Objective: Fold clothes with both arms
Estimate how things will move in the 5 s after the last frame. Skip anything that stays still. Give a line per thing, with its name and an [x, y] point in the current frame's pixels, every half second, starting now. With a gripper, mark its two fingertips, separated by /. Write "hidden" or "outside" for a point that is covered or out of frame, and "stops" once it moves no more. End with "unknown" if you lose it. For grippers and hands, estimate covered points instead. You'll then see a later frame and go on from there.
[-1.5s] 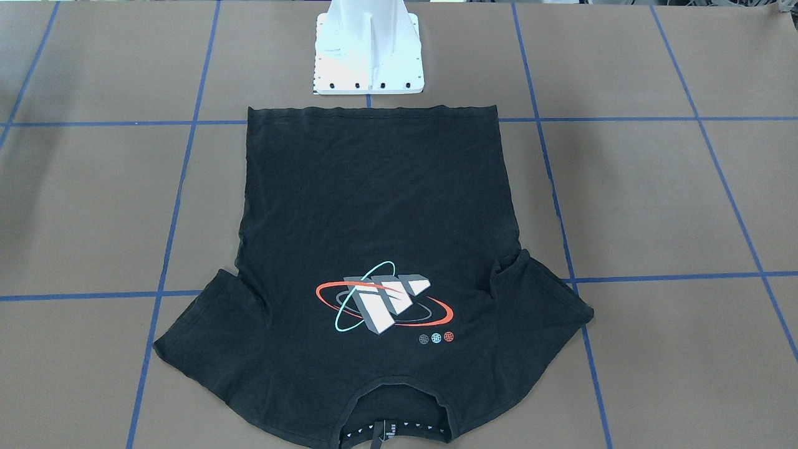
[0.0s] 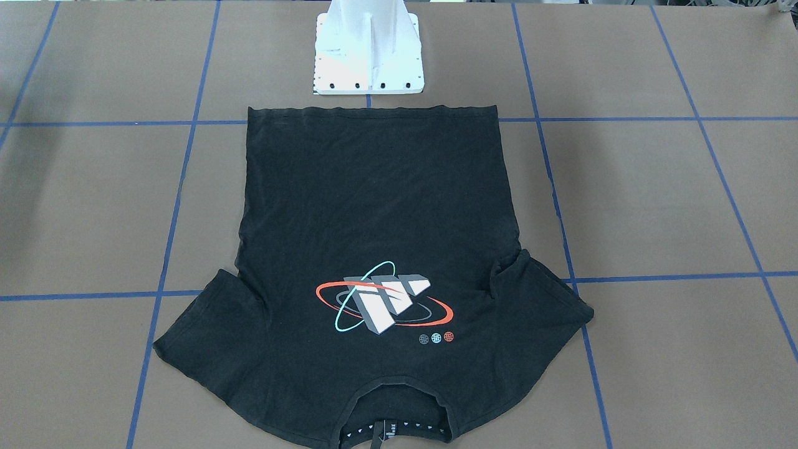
robot's left gripper: outside outside outside/[744, 270] [740, 346]/[676, 316] [707, 346]/[647, 318] stops
robot's right gripper: outside outside outside [73, 345]/[11, 353] [139, 359]/[87, 364] [162, 343]/[119, 348] [174, 338]/[144, 342] [166, 340]/[159, 341] [158, 345]/[157, 345] [183, 338]/[182, 338] [266, 321]/[266, 321]

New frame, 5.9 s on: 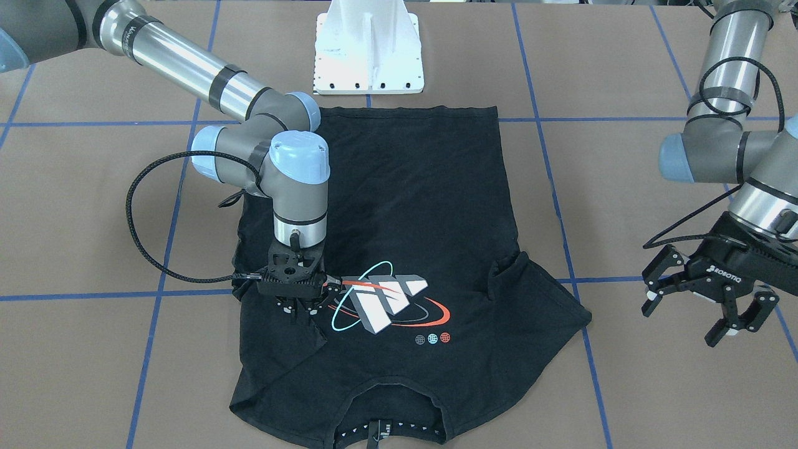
robot's left gripper: [706, 343]/[646, 315] [689, 340]/[634, 317] [637, 326]/[590, 318] [623, 326]/[581, 321] [602, 324]/[570, 320] [587, 324]/[578, 322] [575, 321]/[575, 320] [535, 321]/[535, 321] [472, 313]/[472, 313] [460, 317]/[451, 317] [468, 285]/[424, 273]
robot's right gripper: [306, 322]/[299, 322] [293, 334]/[245, 334] [168, 331]/[104, 339] [113, 317]/[49, 329] [100, 315]/[36, 327] [100, 315]/[36, 328] [101, 315]/[37, 327] [100, 315]/[37, 327] [101, 315]/[37, 326] [105, 315]/[42, 325] [97, 313]/[36, 320]

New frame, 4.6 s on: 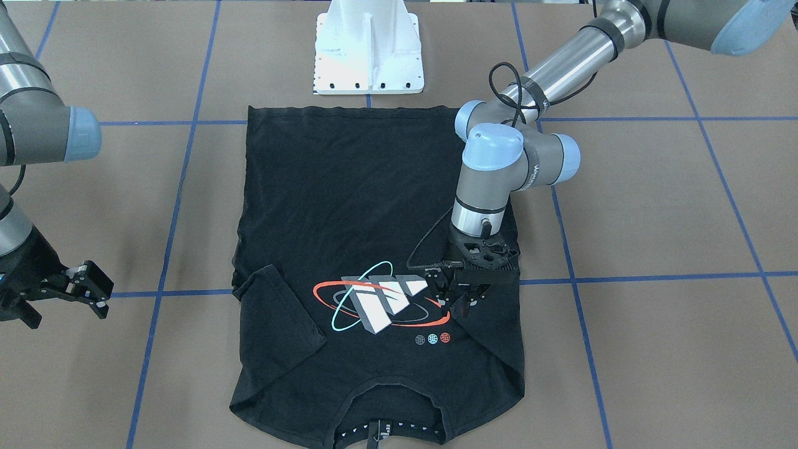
robot's left gripper: [459, 315]/[448, 315] [467, 272]/[419, 257] [483, 219]/[437, 198] [523, 178]/[484, 163] [525, 143]/[489, 131] [510, 123]/[478, 113] [500, 115]/[478, 109] [498, 114]/[481, 109] [489, 112]/[488, 112] stops
robot's right gripper: [105, 315]/[42, 324] [93, 312]/[33, 316] [118, 261]/[64, 260] [237, 155]/[190, 156] [274, 110]/[232, 112] [279, 97]/[237, 100] [279, 98]/[237, 100] [279, 98]/[237, 100] [278, 98]/[237, 101] [272, 100]/[231, 102] [272, 105]/[232, 106]

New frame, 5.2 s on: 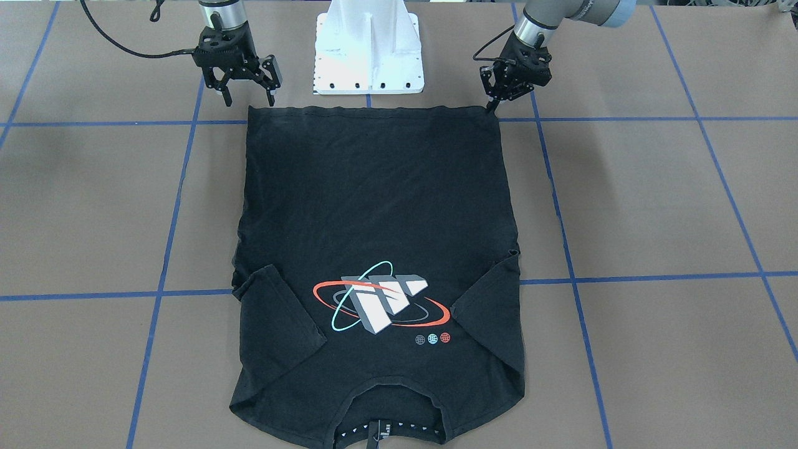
black printed T-shirt: [378, 278] [378, 278] [378, 278] [378, 278] [378, 278] [378, 278] [378, 277] [376, 266] [370, 234] [366, 225] [364, 229]
robot's left gripper: [489, 112]/[488, 112] [493, 114]/[492, 114] [493, 114]/[493, 114] [494, 114]/[493, 114] [494, 115]/[493, 115] [494, 115]/[493, 115] [492, 111]/[492, 111] [483, 83]/[482, 82] [456, 46]/[455, 45] outside [451, 45]/[450, 44]
robot's right gripper: [272, 106]/[233, 106] [267, 106]/[233, 106] [262, 109]/[236, 109] [258, 110]/[240, 110] [257, 112]/[242, 112] [252, 111]/[251, 111] [255, 107]/[255, 107] [247, 105]/[247, 105] [248, 61]/[248, 61] outside [241, 54]/[240, 54]

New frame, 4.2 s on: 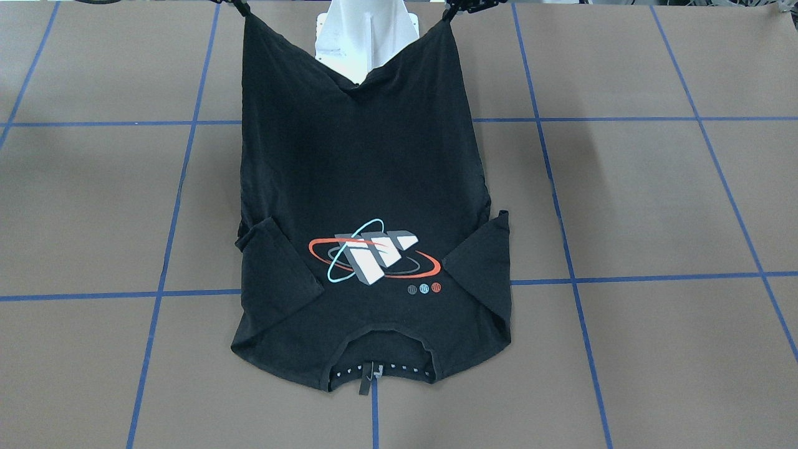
black printed T-shirt: [368, 222] [365, 226] [363, 230] [361, 234] [361, 238] [361, 242] [362, 246] [362, 251] [362, 255] stops
robot's left gripper: [447, 24]/[446, 23] outside [463, 85]/[462, 85] [487, 149]/[485, 149] [500, 176]/[498, 176] [506, 225]/[505, 225] [513, 271]/[512, 271] [520, 289]/[519, 289] [524, 296]/[522, 296] [526, 299]/[525, 299] [527, 303]/[525, 303]
robot's right gripper: [249, 25]/[249, 25] [241, 1]/[240, 1] [239, 90]/[239, 90] [217, 154]/[217, 154] [202, 187]/[202, 187] [200, 236]/[200, 236] [205, 264]/[204, 264] [199, 274]/[199, 274] [192, 280]/[192, 279] [188, 287]/[187, 287] [189, 292]/[188, 292]

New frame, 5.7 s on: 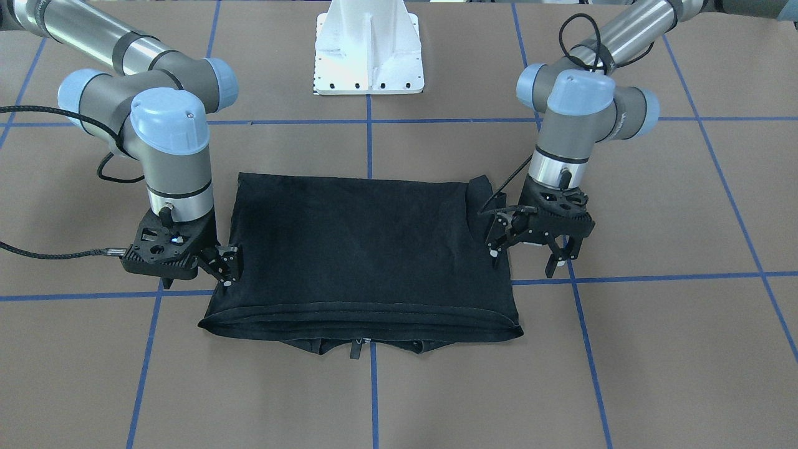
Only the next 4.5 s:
black printed T-shirt: [365, 263] [365, 263] [365, 263] [365, 263] [365, 263] [365, 263] [386, 272] [422, 291] [429, 301] [437, 311]
robot's left gripper: [547, 268]/[498, 259] [544, 226]/[498, 215] [516, 201]/[477, 193] [503, 195]/[474, 189] [489, 190]/[477, 188] [481, 185]/[481, 185] [523, 218]/[523, 218] [589, 305]/[588, 304] [598, 377]/[596, 376] [625, 371]/[590, 358]
robot's right gripper: [222, 290]/[173, 285] [217, 267]/[161, 264] [217, 263]/[161, 261] [220, 262]/[164, 262] [223, 262]/[166, 262] [227, 261]/[170, 261] [227, 261]/[171, 261] [227, 261]/[172, 261] [228, 261]/[172, 261] [240, 273]/[186, 272]

